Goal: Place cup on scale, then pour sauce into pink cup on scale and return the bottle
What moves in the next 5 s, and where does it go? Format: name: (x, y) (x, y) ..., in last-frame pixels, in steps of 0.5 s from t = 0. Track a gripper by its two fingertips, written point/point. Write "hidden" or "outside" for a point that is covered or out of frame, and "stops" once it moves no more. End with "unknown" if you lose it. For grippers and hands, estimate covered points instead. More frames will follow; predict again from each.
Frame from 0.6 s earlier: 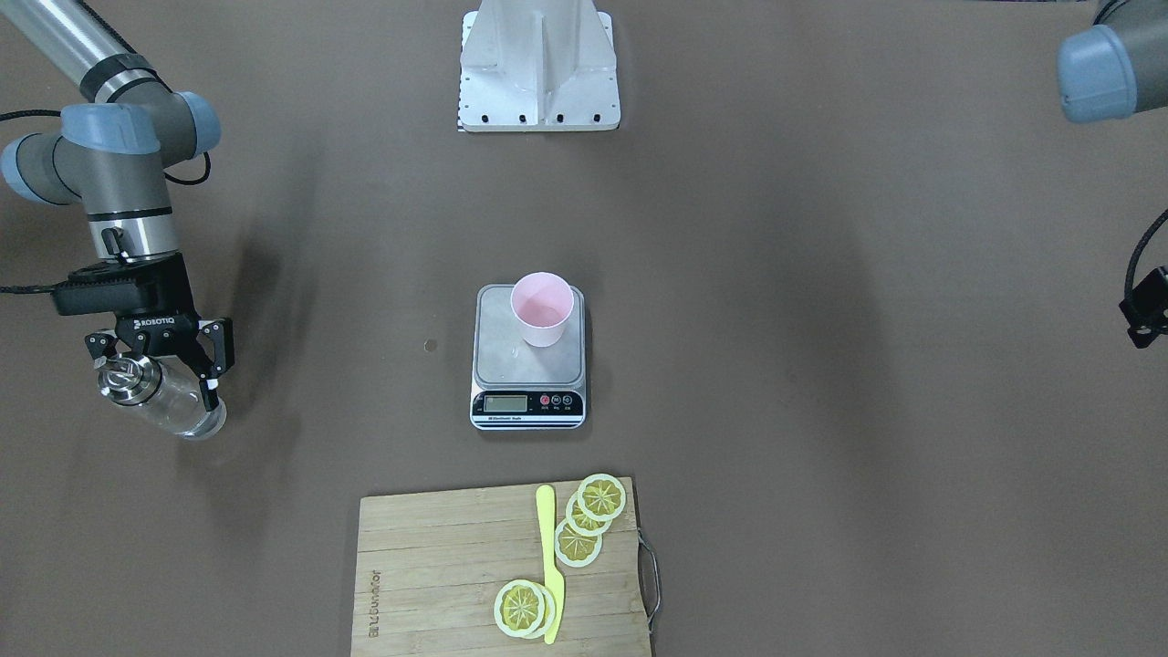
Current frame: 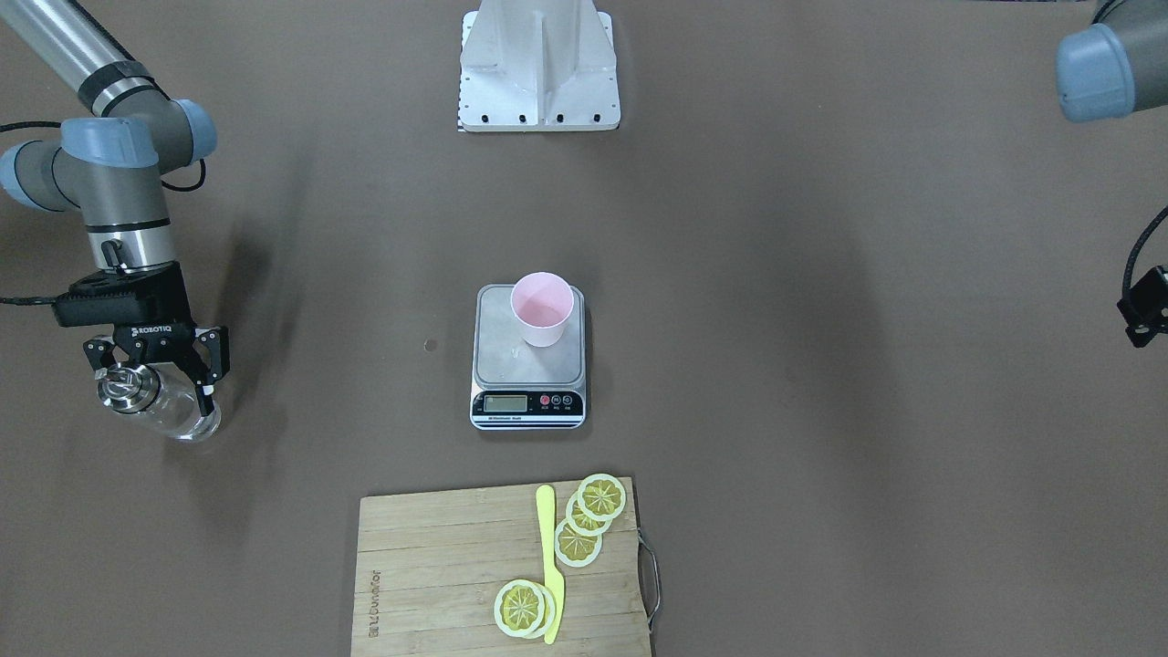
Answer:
robot's right gripper: (205, 413)/(150, 418) (203, 416)/(149, 421) (203, 417)/(149, 422) (207, 412)/(138, 418) (207, 405)/(130, 411) (209, 356)/(135, 363) (185, 260)/(110, 271) (82, 235)/(0, 249) outside outside outside

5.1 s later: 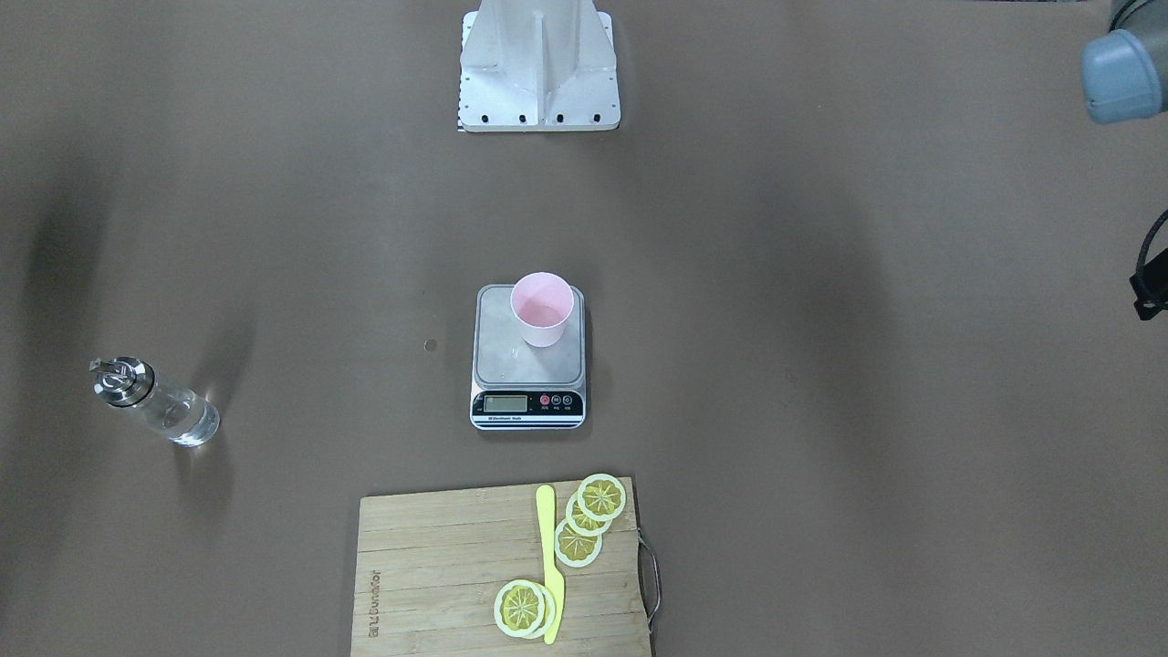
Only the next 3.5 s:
robot's left gripper: outside/(1145, 313) outside outside outside outside outside stops

